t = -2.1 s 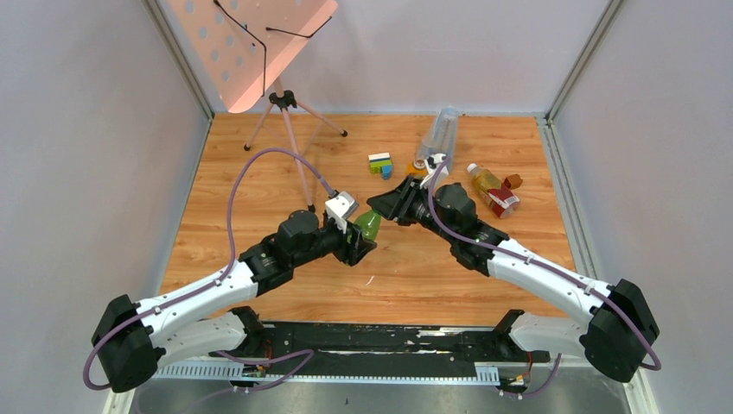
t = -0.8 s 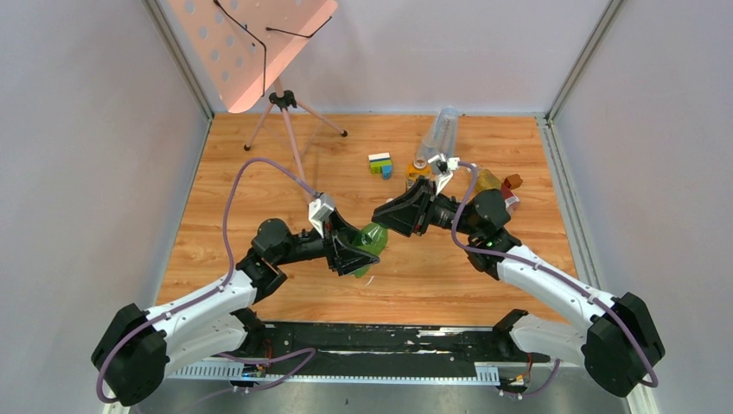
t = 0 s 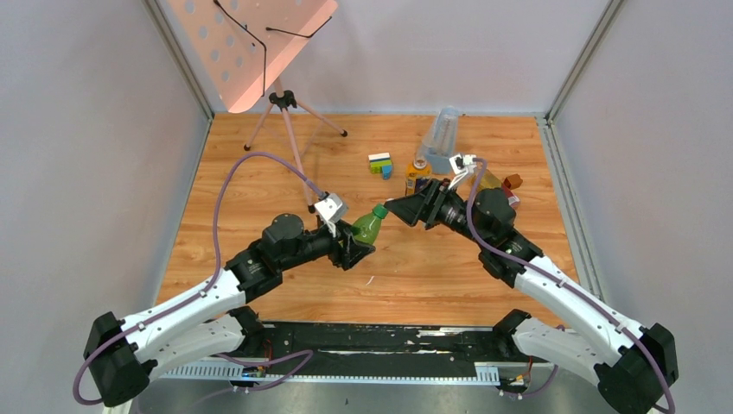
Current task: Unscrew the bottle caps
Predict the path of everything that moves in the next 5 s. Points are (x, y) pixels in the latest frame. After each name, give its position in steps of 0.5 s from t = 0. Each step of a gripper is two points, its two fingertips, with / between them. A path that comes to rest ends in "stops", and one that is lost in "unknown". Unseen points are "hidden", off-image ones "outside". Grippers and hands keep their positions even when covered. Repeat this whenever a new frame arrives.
robot's left gripper: (360, 230)/(373, 246) (354, 229)/(369, 243) (354, 229)/(370, 243) (357, 228)/(372, 242) (369, 232)/(378, 248) (373, 241)/(378, 259) (366, 236)/(378, 253) (366, 231)/(380, 247) stops
robot's right gripper: (386, 203)/(397, 202) (374, 201)/(385, 203) (371, 203)/(376, 205) (372, 204)/(377, 205) (376, 209)/(379, 206) (381, 221)/(383, 213) (383, 209)/(393, 207) (373, 206)/(379, 207) stops

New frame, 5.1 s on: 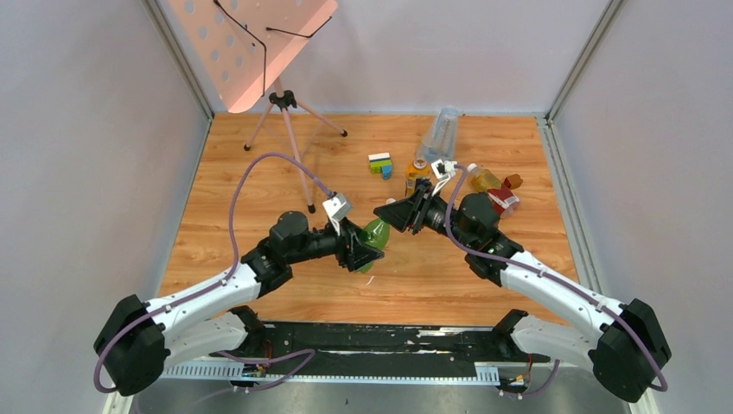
robot's right gripper: (375, 211)/(380, 208) (379, 222)/(380, 215) (392, 212)/(400, 204) (390, 201)/(401, 202) (381, 204)/(389, 207) (381, 203)/(386, 205) (385, 215)/(386, 211) (392, 232)/(391, 214) (387, 209)/(395, 208) stops

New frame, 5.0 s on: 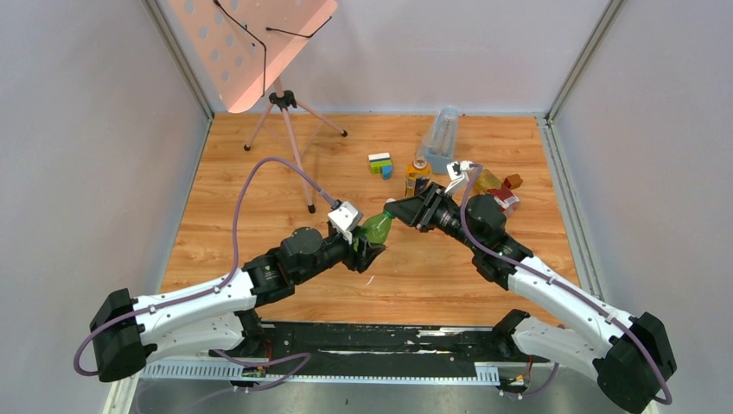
green plastic bottle: (374, 230) (371, 240) (372, 242) (371, 240) (369, 241) (365, 241) (365, 242) (366, 246) (368, 250) (363, 242) (362, 240)
robot's left gripper: (368, 229)/(384, 244) (371, 233)/(379, 249) (378, 249)/(376, 267) (368, 228)/(374, 247) (362, 238)/(373, 257) (359, 238)/(370, 258) (360, 238)/(370, 259) (361, 241)/(370, 262) (367, 252)/(371, 272) (357, 242)/(366, 262) (351, 235)/(362, 256)
robot's right gripper: (385, 206)/(390, 207) (383, 214)/(386, 210) (388, 237)/(386, 227) (391, 220)/(400, 209) (387, 216)/(397, 216) (386, 222)/(392, 222) (386, 228)/(391, 227) (389, 235)/(391, 232) (392, 246)/(393, 238) (393, 234)/(404, 223) (386, 230)/(395, 230)

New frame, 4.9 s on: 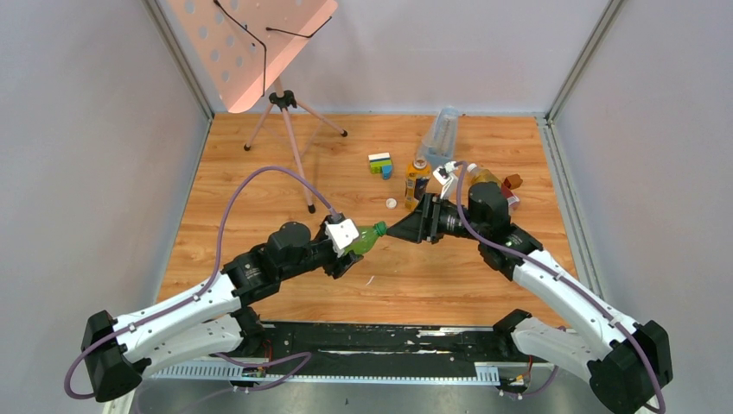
green plastic bottle: (362, 240) (361, 241) (361, 247) (363, 249) (365, 252) (364, 250) (365, 253) (357, 244) (345, 236) (349, 234) (341, 234)
robot's left gripper: (351, 235)/(363, 256) (351, 235)/(362, 256) (352, 241)/(362, 263) (358, 244)/(367, 266) (359, 246)/(368, 268) (359, 245)/(367, 267) (364, 248)/(369, 269) (359, 243)/(365, 263) (342, 231)/(353, 251) (341, 229)/(355, 248) (335, 225)/(350, 244)
robot's right gripper: (387, 231)/(397, 230) (382, 227)/(386, 228) (386, 233)/(386, 232) (385, 235)/(393, 230) (385, 237)/(388, 234) (386, 239)/(389, 236) (391, 243)/(392, 235) (393, 231)/(405, 215) (395, 213)/(411, 212) (397, 208)/(413, 212) (401, 208)/(418, 216)

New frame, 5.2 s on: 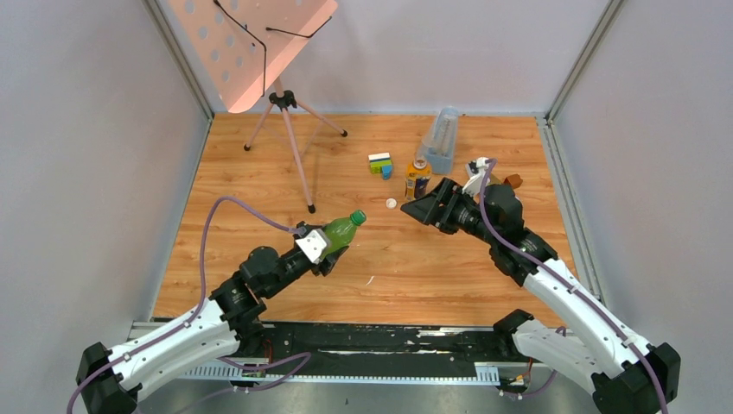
green plastic bottle: (338, 234) (328, 234) (326, 237) (333, 238) (341, 237) (338, 239) (341, 240) (352, 239) (354, 240) (356, 246) (359, 254)
robot's left gripper: (332, 226)/(348, 244) (324, 224)/(340, 243) (324, 225)/(340, 245) (331, 226)/(346, 245) (341, 228)/(355, 247) (338, 226)/(352, 247) (335, 228)/(349, 250) (345, 230)/(357, 251) (348, 232)/(359, 254) (350, 239)/(360, 261) (359, 253)/(363, 274)
robot's right gripper: (403, 207)/(419, 214) (400, 201)/(418, 204) (397, 200)/(415, 201) (398, 205)/(417, 208) (398, 221)/(414, 223) (395, 220)/(412, 224) (390, 222)/(404, 227) (380, 222)/(391, 226) (374, 227)/(381, 228) (376, 237)/(379, 235) (384, 250)/(385, 242)

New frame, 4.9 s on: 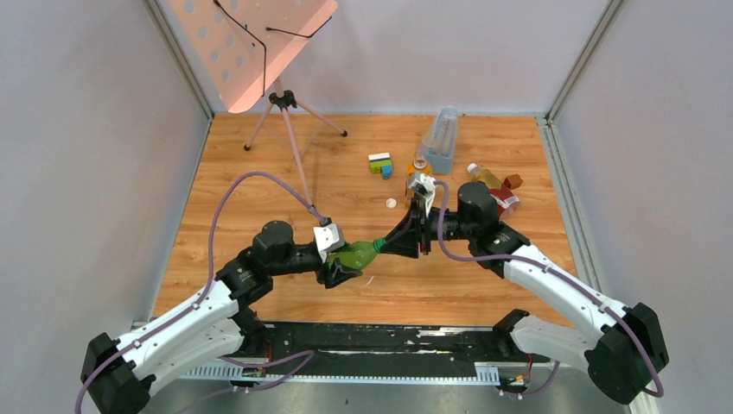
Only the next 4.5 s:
green plastic bottle: (357, 255) (361, 249) (355, 242) (354, 238) (358, 245) (362, 251) (358, 242) stops
robot's left gripper: (355, 249)/(361, 271) (357, 244)/(363, 265) (348, 236)/(359, 257) (346, 232)/(357, 253) (350, 236)/(360, 257) (364, 250)/(366, 270) (351, 234)/(360, 253) stops
robot's right gripper: (381, 248)/(382, 241) (384, 244)/(395, 227) (378, 226)/(389, 223) (371, 227)/(379, 227) (376, 233)/(379, 229) (388, 248)/(388, 237) (394, 237)/(403, 222) (383, 224)/(393, 223) (381, 225)/(386, 225) (382, 229)/(384, 229)

